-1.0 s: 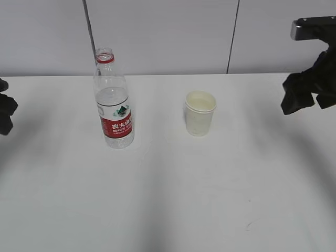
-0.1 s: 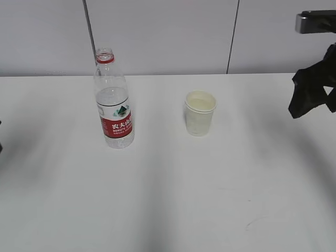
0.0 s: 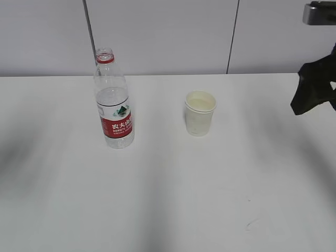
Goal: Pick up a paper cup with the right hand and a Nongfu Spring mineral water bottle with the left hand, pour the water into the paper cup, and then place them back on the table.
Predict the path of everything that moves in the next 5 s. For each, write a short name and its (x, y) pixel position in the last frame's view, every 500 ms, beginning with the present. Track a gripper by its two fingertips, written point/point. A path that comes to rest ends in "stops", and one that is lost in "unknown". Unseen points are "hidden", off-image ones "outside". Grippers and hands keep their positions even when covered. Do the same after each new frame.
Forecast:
robot's right gripper: (299, 107)/(331, 103) outside outside outside outside outside outside stops

